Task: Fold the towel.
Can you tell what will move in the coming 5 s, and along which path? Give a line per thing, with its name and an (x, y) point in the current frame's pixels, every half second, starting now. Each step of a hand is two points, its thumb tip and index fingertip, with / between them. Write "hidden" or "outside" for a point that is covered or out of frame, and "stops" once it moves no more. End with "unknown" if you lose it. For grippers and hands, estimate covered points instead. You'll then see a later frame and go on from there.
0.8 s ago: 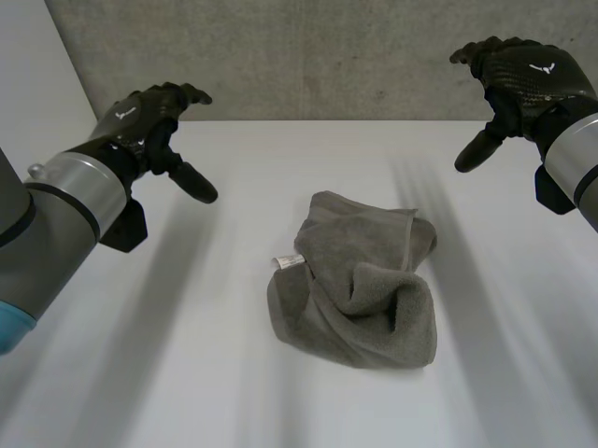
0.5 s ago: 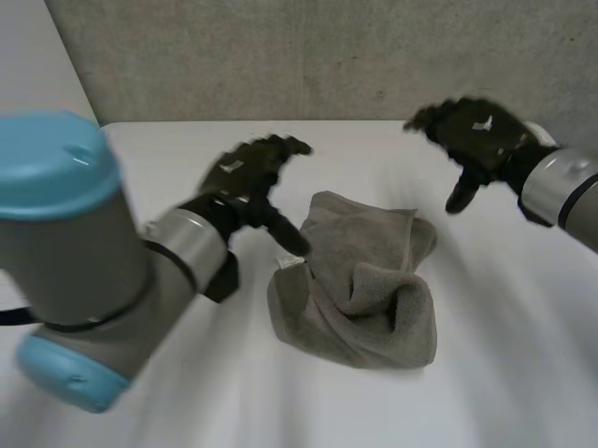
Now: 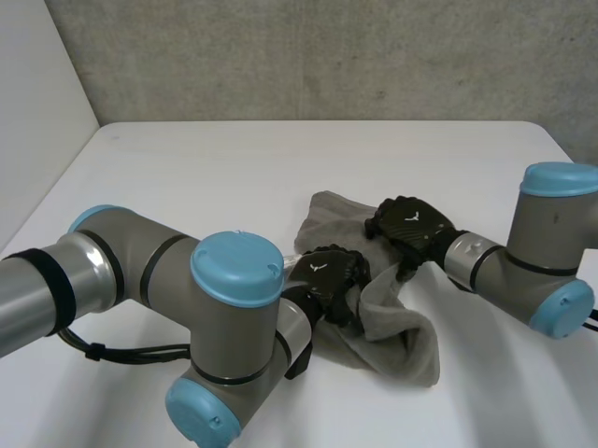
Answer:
gray towel: (360, 288) (360, 293) (361, 297) (361, 298) (361, 298) (361, 298) (358, 295) (352, 293) (345, 294) (337, 296) (332, 297)
left robot hand: (359, 329)/(365, 278) (355, 321)/(359, 252) (352, 314)/(352, 226) (369, 335)/(356, 246) (369, 345)/(367, 254) (364, 336)/(365, 280) (336, 326)/(337, 283) (312, 314)/(311, 277) (294, 311)/(292, 280) (272, 308)/(270, 283) (261, 312)/(259, 289)
right robot hand: (401, 277)/(369, 233) (406, 275)/(371, 216) (412, 272)/(372, 199) (416, 278)/(377, 203) (417, 284)/(381, 211) (414, 285)/(378, 212) (407, 269)/(383, 230) (403, 260)/(369, 223) (395, 263)/(367, 228) (380, 258)/(356, 237) (366, 257)/(344, 239)

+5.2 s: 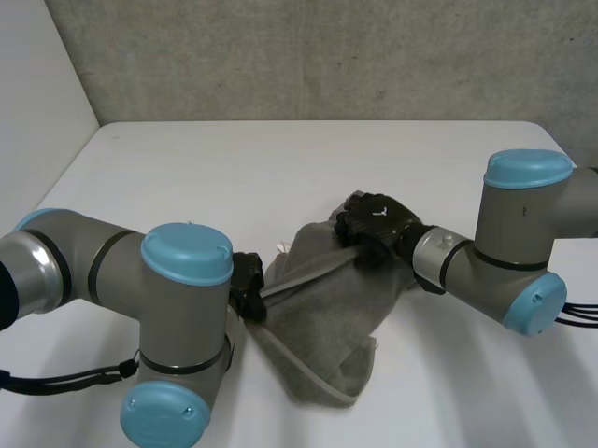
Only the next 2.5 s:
gray towel: (332, 298) (304, 112) (289, 251) (285, 250) (286, 249) (293, 243)
left robot hand: (261, 317)/(259, 293) (210, 45)/(211, 19) (247, 332)/(264, 266) (223, 301)/(229, 227) (176, 284)/(186, 215) (185, 275)/(198, 210)
right robot hand: (362, 260)/(343, 242) (397, 40)/(381, 18) (425, 252)/(406, 235) (431, 263)/(398, 233) (411, 256)/(396, 242) (413, 218)/(401, 202)

